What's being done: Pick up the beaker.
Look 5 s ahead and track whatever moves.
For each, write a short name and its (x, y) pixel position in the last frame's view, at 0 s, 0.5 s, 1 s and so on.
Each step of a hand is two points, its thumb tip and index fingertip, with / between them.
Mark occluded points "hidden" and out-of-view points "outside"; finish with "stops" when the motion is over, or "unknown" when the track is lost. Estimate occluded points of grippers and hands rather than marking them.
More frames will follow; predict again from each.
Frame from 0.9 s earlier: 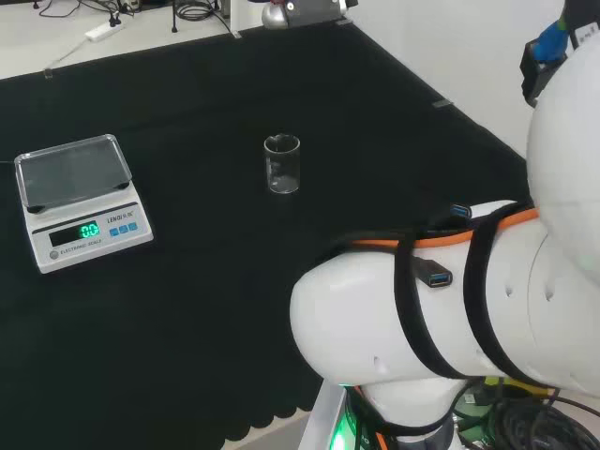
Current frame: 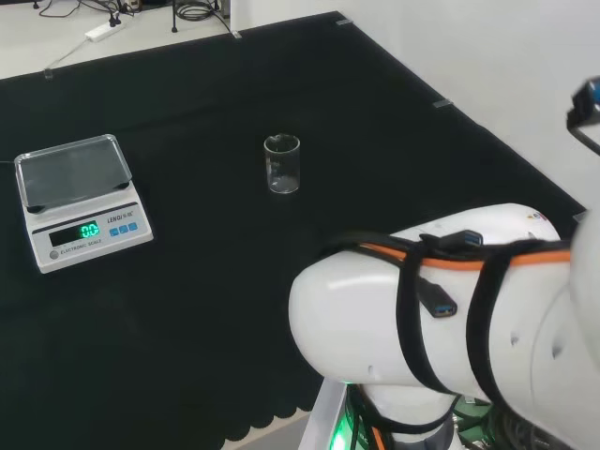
robot hand: outside outside (259, 47)/(322, 42) (259, 74)/(314, 65) (255, 96)/(305, 83) (251, 118)/(298, 102) (249, 142)/(293, 124) (250, 158)/(293, 138) (254, 164)/(294, 145) (262, 170)/(299, 151) (271, 174)/(301, 158)

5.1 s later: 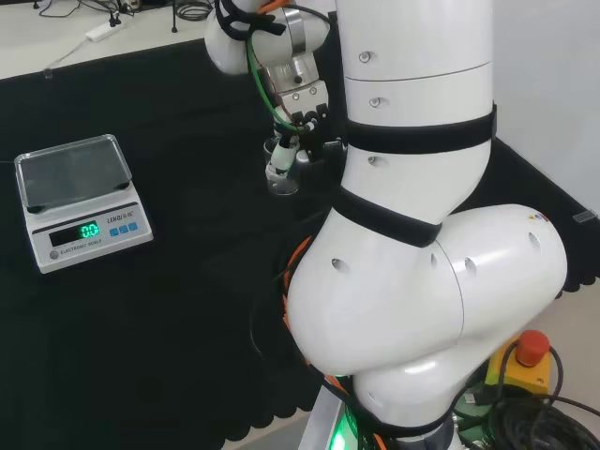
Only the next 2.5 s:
clear glass beaker: (282, 166) (279, 167) (275, 163) (273, 153) (271, 142) (257, 120)
robot hand: (273, 174)/(302, 159) (266, 172)/(292, 163) (259, 167)/(284, 160) (256, 155)/(283, 148) (254, 144)/(282, 137) (238, 121)/(269, 112)

